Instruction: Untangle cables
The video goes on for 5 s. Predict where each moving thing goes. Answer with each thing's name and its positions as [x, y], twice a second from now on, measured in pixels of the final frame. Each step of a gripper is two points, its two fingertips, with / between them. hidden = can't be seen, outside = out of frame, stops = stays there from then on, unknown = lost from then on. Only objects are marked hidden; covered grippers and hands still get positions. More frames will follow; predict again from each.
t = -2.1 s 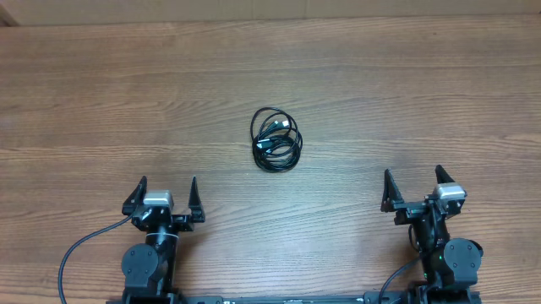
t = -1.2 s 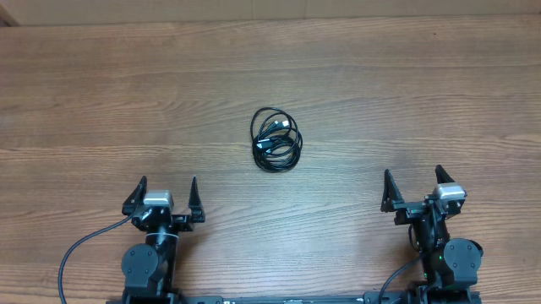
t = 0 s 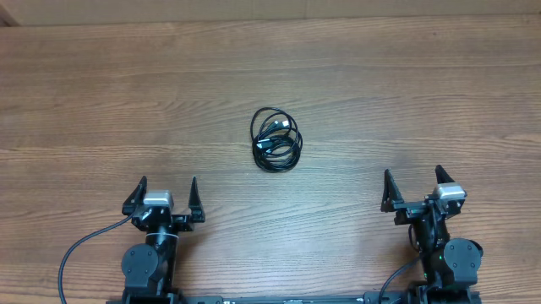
black cable with silver plug: [276, 144] [276, 144] [276, 144] [276, 144] [276, 144] [276, 144] [275, 144] [274, 144] [271, 146] [267, 149] [262, 153]
black USB cable: [276, 139] [276, 139] [276, 139] [276, 139] [276, 139] [276, 139] [276, 139] [276, 139] [275, 142] [274, 147] [273, 152]
robot's left gripper: [146, 179]/[192, 178] [146, 179]/[192, 178] [146, 179]/[192, 178] [166, 176]/[208, 181] [153, 161]/[204, 180] [190, 134]/[230, 139] [235, 158]/[263, 148] [231, 173]/[260, 162] [231, 173]/[260, 159] [231, 173]/[260, 159] [242, 175]/[269, 155]
robot's right gripper: [390, 171]/[435, 167] [390, 171]/[435, 167] [390, 171]/[435, 167] [362, 188]/[397, 169] [380, 191]/[418, 162] [356, 130]/[371, 125] [312, 141]/[324, 160] [289, 138]/[312, 154] [292, 135]/[310, 150] [293, 142]/[293, 143] [265, 137]/[265, 137]

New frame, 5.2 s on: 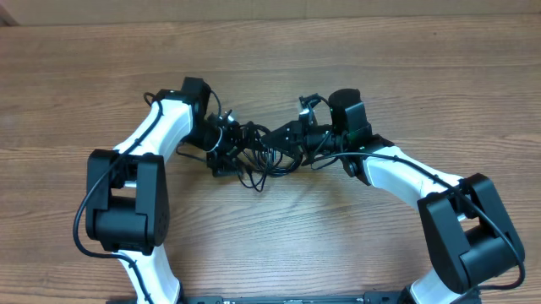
black cable with silver plug: [260, 155] [255, 150] [249, 146] [239, 143] [222, 141] [206, 139] [206, 136] [229, 130] [224, 131] [206, 130] [218, 114]
black USB cable: [272, 155] [276, 151] [281, 147] [289, 145] [303, 147] [317, 148] [324, 149] [321, 147] stops
black USB cable: [274, 155] [277, 151] [280, 147] [288, 145] [303, 146] [319, 147] [327, 146] [323, 144] stops
robot's left gripper: [243, 171]/[267, 150] [230, 168]/[247, 158] [232, 168]/[251, 154] [203, 164]/[204, 162] [177, 123]/[177, 123] [160, 89]/[161, 89] [208, 78]/[208, 78] [256, 74]/[256, 73] [222, 89]/[222, 89] [209, 121]/[216, 118] [180, 125]/[228, 116]
robot's right gripper: [264, 140]/[264, 140] [268, 115]/[268, 115] [298, 101]/[298, 101] [318, 120]/[318, 120] [375, 90]/[375, 90] [394, 99]/[400, 103] [344, 101]/[371, 115] [295, 111]/[323, 105] [269, 127]/[293, 115] [267, 122]/[290, 114] [291, 122]/[327, 127]

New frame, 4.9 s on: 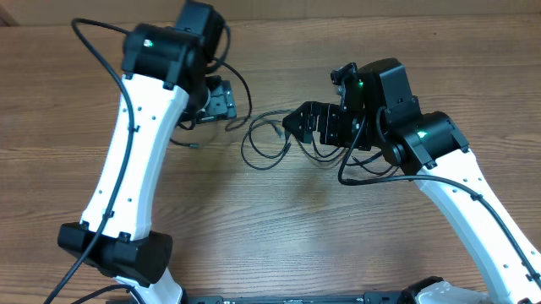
black cable with silver plug: [213, 111] [238, 126] [251, 131] [255, 129] [260, 127] [256, 104] [251, 85] [254, 68] [255, 44] [217, 46] [174, 48]
robot's left gripper: [178, 123]/[222, 114] [233, 167]/[272, 164] [216, 124]/[252, 120] [232, 97]/[269, 103] [249, 108]/[266, 110] [262, 99]/[262, 99] [258, 11]/[258, 11] outside outside outside outside
robot's right gripper: [288, 123]/[323, 128] [295, 122]/[332, 128] [298, 123]/[335, 129] [361, 106]/[402, 122] [378, 102]/[418, 121] stops

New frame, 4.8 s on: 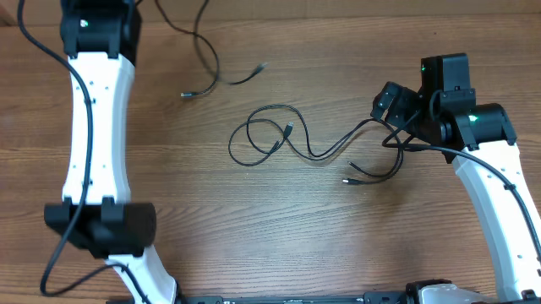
black cable with silver plug: [203, 46] [132, 51] [103, 52] stops
robot's left gripper: outside [39, 86]/[54, 48] [62, 112]/[74, 81] [87, 52]/[121, 28] [170, 73]/[212, 63] [212, 118]/[245, 114] [261, 125]/[293, 130] [271, 140]/[308, 126] [299, 163]/[321, 149] [314, 170]/[329, 158] [315, 166]/[328, 155]

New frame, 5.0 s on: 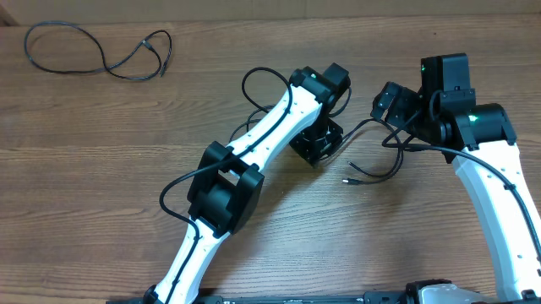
black USB cable: [316, 144] [316, 143] [318, 139] [318, 138] [319, 137] [319, 138] [321, 140] [327, 143] [328, 141] stops
robot's left gripper: [315, 166]/[328, 155] [315, 164]/[327, 153] [318, 155]/[331, 143] [314, 147]/[326, 136] [296, 149]/[310, 140] [303, 155]/[313, 149] [314, 157]/[317, 155] [315, 161]/[316, 161] [321, 121]/[321, 121] [309, 121]/[321, 114] [310, 159]/[327, 151]

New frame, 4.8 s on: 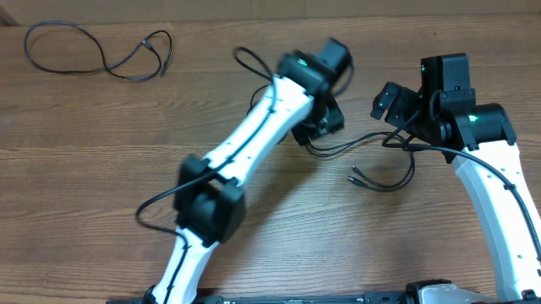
robot's left gripper: [310, 142]/[330, 133] [305, 159]/[322, 151] [311, 160]/[326, 153] [310, 163]/[324, 155] [309, 162]/[323, 153] [302, 163]/[310, 158] [302, 163]/[311, 159] [308, 164]/[308, 164] [318, 112]/[318, 112] [297, 141]/[336, 127] [303, 155]/[325, 148]

